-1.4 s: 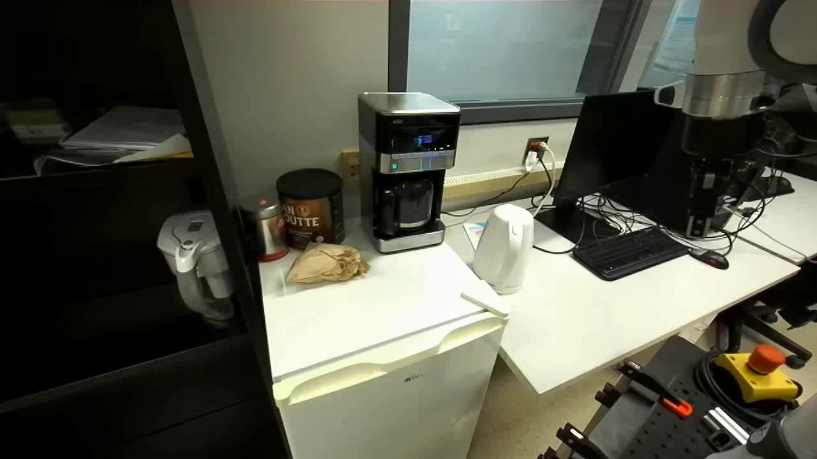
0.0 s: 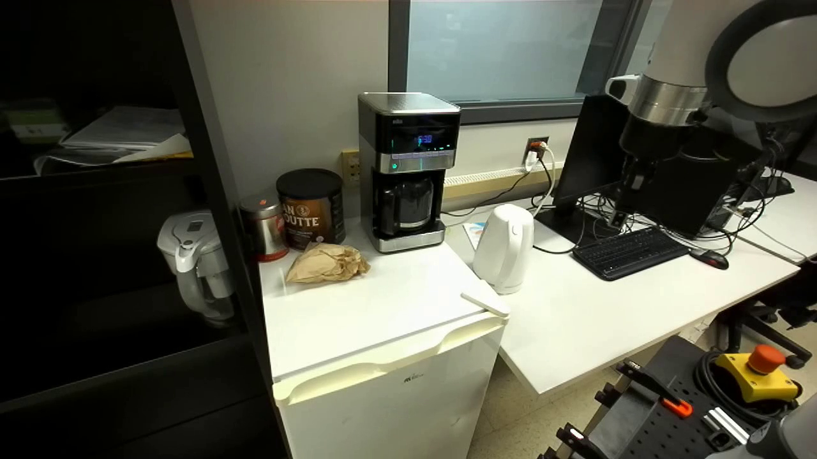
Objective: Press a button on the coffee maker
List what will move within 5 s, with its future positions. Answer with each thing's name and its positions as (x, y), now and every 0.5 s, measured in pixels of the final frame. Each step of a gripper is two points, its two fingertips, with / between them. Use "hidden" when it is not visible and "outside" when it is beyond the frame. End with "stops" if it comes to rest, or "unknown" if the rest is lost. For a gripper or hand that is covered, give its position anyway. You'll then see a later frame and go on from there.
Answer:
gripper: (623, 195)/(615, 223) (562, 190)/(556, 221) (526, 192)/(525, 208) (503, 179)/(503, 180) (480, 165)/(480, 166) (458, 164)/(458, 165) (446, 159)/(446, 159) stops

